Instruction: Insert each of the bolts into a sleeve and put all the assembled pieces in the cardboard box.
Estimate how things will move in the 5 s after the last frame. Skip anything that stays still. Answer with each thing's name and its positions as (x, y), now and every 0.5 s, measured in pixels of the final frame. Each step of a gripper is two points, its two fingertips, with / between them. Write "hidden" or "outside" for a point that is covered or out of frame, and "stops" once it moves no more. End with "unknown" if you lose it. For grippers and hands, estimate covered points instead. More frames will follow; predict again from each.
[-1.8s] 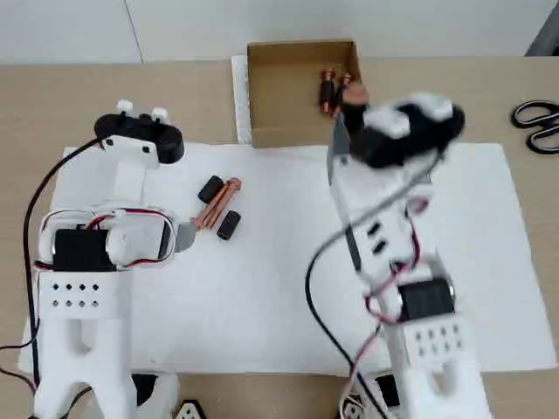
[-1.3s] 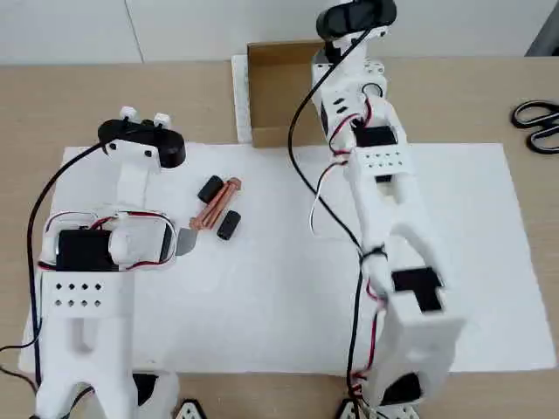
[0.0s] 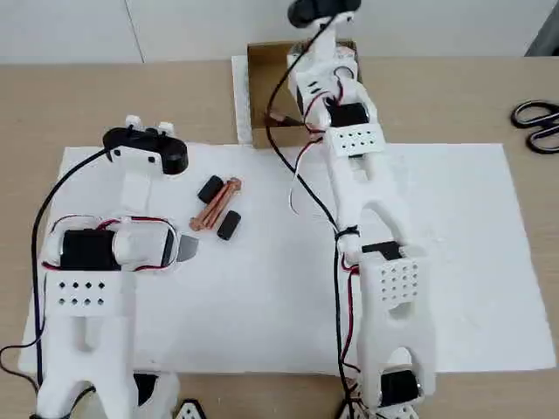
black sleeve: (229, 225) (229, 225) (229, 225) (229, 225) (229, 225) (229, 225) (229, 226) (239, 207) (278, 172) (323, 169) (338, 180)
left gripper: (161, 240)/(198, 240) (147, 238)/(184, 236) (105, 257)/(141, 251) (105, 258)/(141, 254) (105, 258)/(141, 254) (105, 259)/(142, 255) (106, 260)/(143, 256) (111, 258)/(148, 255) (146, 237)/(182, 238) (200, 211)/(234, 218) (236, 209)/(267, 220)
right gripper: (294, 52)/(328, 47) (253, 110)/(288, 102) (233, 168)/(266, 158) (216, 194)/(251, 183) (214, 216)/(251, 204) (217, 226)/(250, 215) (219, 226)/(243, 219) (229, 208)/(249, 202) (268, 174)/(289, 169) (312, 170)/(334, 167) (327, 180)/(348, 177)

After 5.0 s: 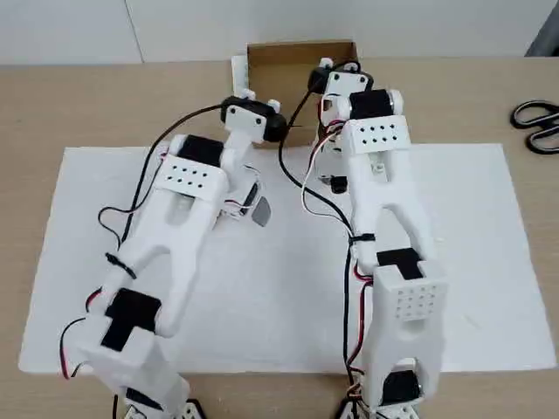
copper bolt: (223, 203) (223, 203) (223, 203) (223, 203) (222, 203) (222, 204) (225, 205) (234, 210) (245, 216) stops
copper bolt: hidden (210, 207) hidden hidden (210, 207) (210, 207) (214, 208) (222, 213) (231, 217) stops
left gripper: (236, 209)/(267, 220) (225, 202)/(258, 210) (229, 209)/(259, 218) (227, 201)/(258, 210) (224, 197)/(257, 206) (220, 198)/(253, 206) (220, 203)/(252, 212) (231, 202)/(256, 210) (245, 199)/(262, 206) (247, 205)/(269, 214) (247, 211)/(272, 222)

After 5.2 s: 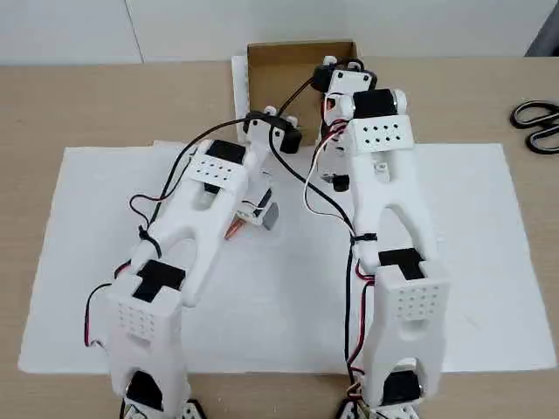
black sleeve: (341, 179) (341, 179) (341, 179) (341, 179) (345, 179) (350, 178) hidden (390, 147) (383, 159) (376, 184) (368, 188)
copper bolt: (245, 217) (250, 217) (256, 214) (258, 203) (240, 182) (208, 154) (201, 153) (196, 169) (195, 177) stops
left gripper: (246, 213)/(273, 224) (250, 210)/(274, 222) (253, 208)/(266, 216) (256, 196)/(267, 204) (238, 174)/(249, 180) (204, 145)/(218, 149) (197, 144)/(211, 148) (190, 160)/(205, 164) (190, 167)/(204, 171) stops
right gripper: (329, 180)/(351, 177) (329, 180)/(351, 177) (329, 180)/(351, 177) (329, 180)/(351, 177) (333, 179)/(355, 177) (347, 156)/(369, 154) (363, 129)/(388, 127) (375, 148)/(403, 144) (370, 158)/(394, 155) (362, 182)/(387, 180) (356, 185)/(380, 182)

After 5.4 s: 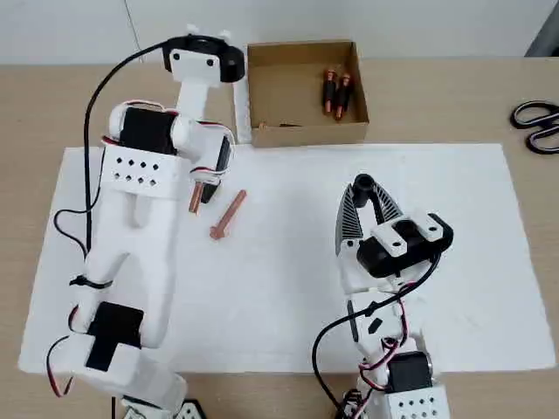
black sleeve: (362, 190) (345, 203) (346, 198) (347, 195) (347, 196) (347, 197) (347, 197) (347, 197) (337, 200) (323, 204) (322, 204)
copper bolt: (199, 182) (279, 84) (318, 82) (336, 90) (319, 115) (302, 140) (294, 134) (286, 126) (292, 144) (321, 151) (325, 148)
left gripper: (194, 170)/(209, 174) (272, 72)/(288, 73) (311, 69)/(329, 70) (329, 77)/(346, 79) (313, 104)/(329, 107) (297, 131)/(312, 135) (290, 123)/(305, 127) (282, 113)/(298, 115) (286, 132)/(302, 133) (314, 139)/(330, 142) (318, 135)/(335, 138)
right gripper: (350, 187)/(374, 183) (333, 200)/(357, 196) (334, 195)/(358, 191) (335, 192)/(359, 188) (335, 193)/(359, 189) (335, 194)/(359, 190) (335, 195)/(359, 190) (335, 195)/(359, 190) (325, 198)/(349, 192) (311, 203)/(334, 195) (310, 203)/(334, 196)

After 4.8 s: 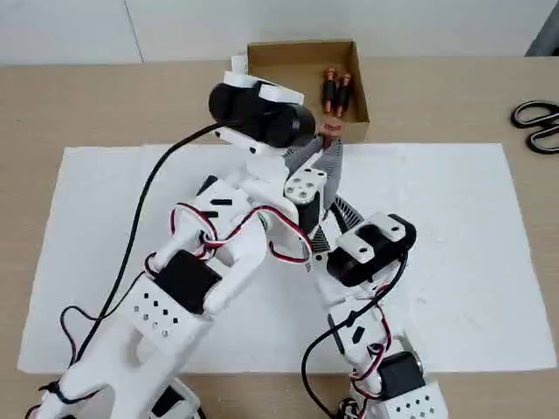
copper bolt: (328, 149) (322, 146) (320, 147) (325, 159) (325, 172) (321, 191) (320, 203) hidden hidden hidden hidden
left gripper: (321, 138)/(337, 141) (315, 132)/(332, 134) (312, 134)/(329, 136) (319, 147)/(336, 150) (317, 158)/(342, 166) (306, 173)/(355, 192) (277, 178)/(340, 210) (233, 180)/(298, 210) (190, 182)/(251, 200) (147, 185)/(205, 190) (128, 189)/(185, 187)
right gripper: (310, 203)/(334, 196) (310, 203)/(334, 196) (307, 203)/(331, 196) (307, 203)/(332, 196) (307, 203)/(332, 196) (307, 203)/(332, 196) (307, 203)/(332, 196) (314, 168)/(338, 161) (324, 108)/(349, 102) (334, 48)/(360, 44) (318, 44)/(340, 40)

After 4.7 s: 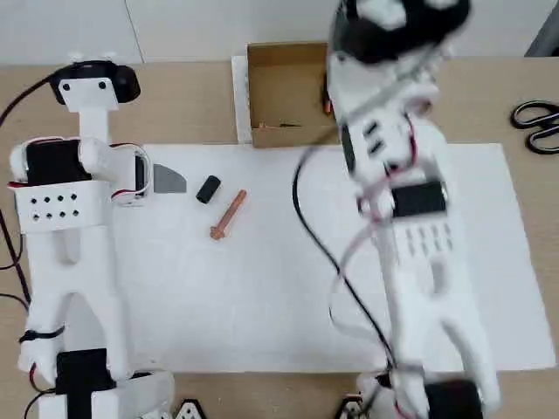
left gripper: (129, 186)/(186, 186) (128, 190)/(185, 189) (128, 191)/(187, 189) (130, 194)/(192, 193) (133, 196)/(197, 197) (69, 232)/(129, 220) (49, 258)/(107, 241) (46, 263)/(104, 246) stops
right gripper: (338, 24)/(364, 20) (305, 58)/(324, 53) (295, 69)/(320, 62) (286, 55)/(321, 43) (277, 42)/(323, 24) (224, 125)/(266, 111) (205, 163)/(245, 150) (204, 174)/(241, 162) (202, 182)/(236, 172) (197, 191)/(230, 181) (194, 194)/(222, 186)

